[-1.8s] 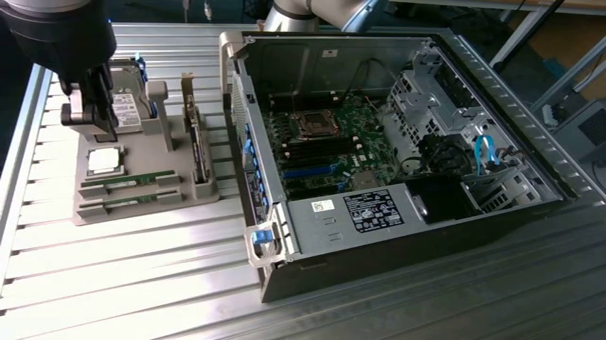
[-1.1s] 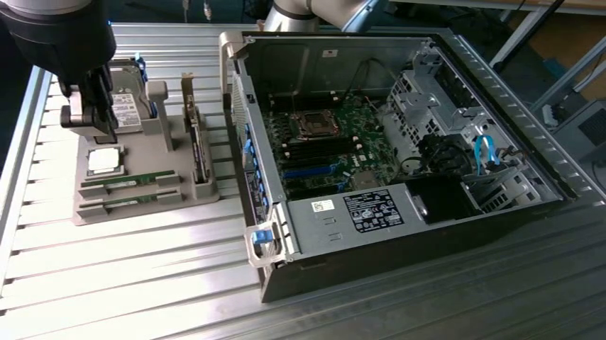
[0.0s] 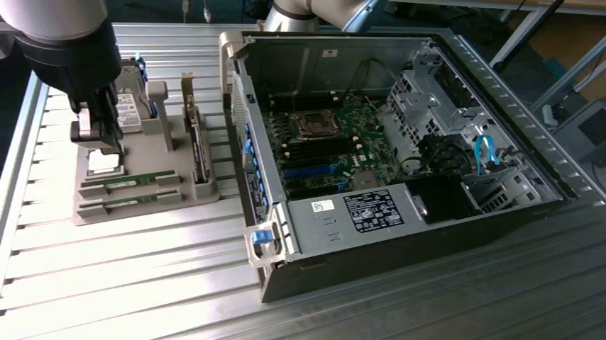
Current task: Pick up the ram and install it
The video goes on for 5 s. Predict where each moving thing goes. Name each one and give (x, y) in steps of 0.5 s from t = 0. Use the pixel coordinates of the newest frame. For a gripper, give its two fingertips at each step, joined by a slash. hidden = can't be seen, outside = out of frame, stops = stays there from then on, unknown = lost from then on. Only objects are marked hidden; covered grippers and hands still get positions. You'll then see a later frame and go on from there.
robot gripper: (111, 153)/(113, 144) (113, 157)/(114, 148) (115, 161)/(116, 151) (117, 164)/(118, 155) (118, 167)/(119, 158) (120, 170)/(121, 160) (120, 171)/(121, 162) (120, 173)/(121, 164) (119, 178)/(120, 168) (118, 183)/(119, 174) (117, 186)/(118, 176)

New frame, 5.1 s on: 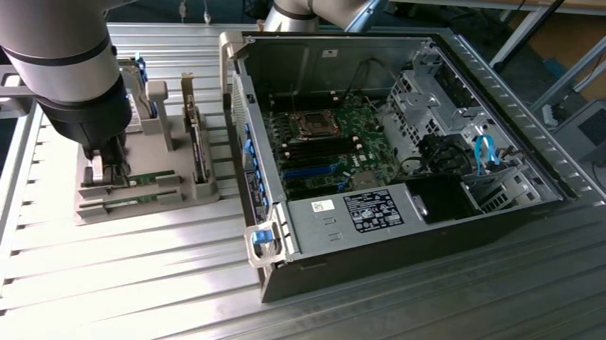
robot gripper: (116, 186)/(117, 177) (117, 188)/(118, 178) (119, 191)/(120, 181) (121, 193)/(121, 184) (122, 195)/(122, 186) (123, 197)/(123, 187) (123, 198)/(123, 189) (123, 200)/(123, 191) (127, 200)/(127, 191) (131, 200)/(131, 190) (137, 199)/(137, 190)

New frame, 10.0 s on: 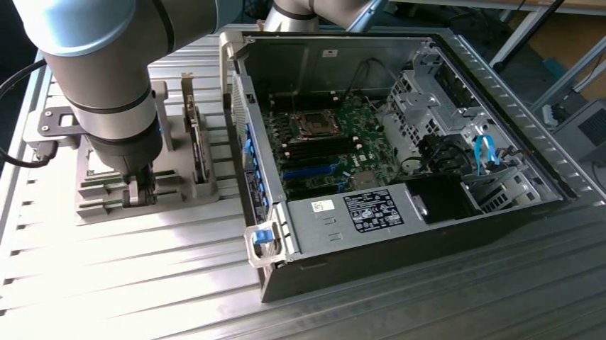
robot gripper: (145, 203)/(144, 195) (145, 202)/(144, 195) (144, 201)/(144, 196) (144, 200)/(144, 196) (144, 199)/(144, 196) (144, 199)/(144, 196) (144, 199)/(144, 196) (143, 197)/(143, 194) (142, 195)/(142, 192) (141, 193)/(141, 190) (140, 188)/(140, 186)

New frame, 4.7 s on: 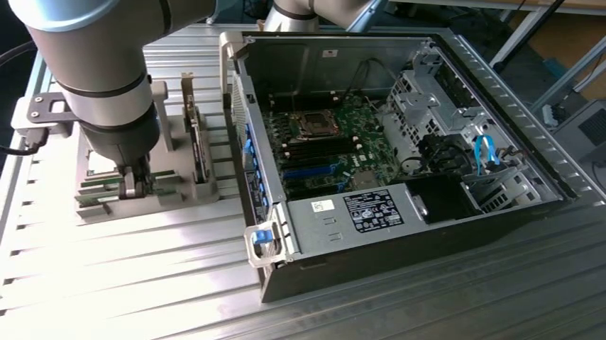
green RAM stick: (128, 194) (128, 190) (128, 189) (128, 189) (128, 188) (127, 187) (127, 185) (126, 184) (125, 182) (123, 178) (121, 173)
robot gripper: (141, 192)/(141, 189) (139, 186)/(139, 183) (138, 185)/(138, 182) (138, 185)/(138, 182) (138, 184)/(138, 182) (138, 183)/(138, 181) (138, 182)/(138, 179) (138, 181)/(138, 178) (137, 178)/(137, 176) (136, 174)/(136, 171) (134, 169)/(134, 166)

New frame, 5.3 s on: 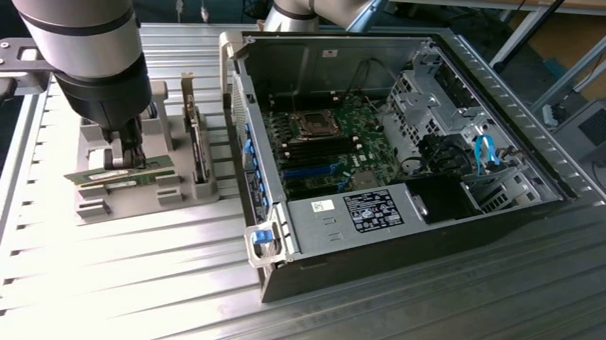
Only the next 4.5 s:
green RAM stick: (120, 171) (118, 164) (116, 158) (113, 153) (111, 147) (109, 142) (107, 138) (106, 134) (104, 131) (103, 127)
robot gripper: (134, 166)/(134, 163) (132, 160)/(132, 157) (130, 154)/(130, 152) (129, 149)/(129, 146) (127, 143)/(127, 140) (126, 137)/(126, 134) (125, 133)/(125, 131) (123, 130)/(123, 127) (122, 126)/(122, 123) (121, 123)/(121, 120)

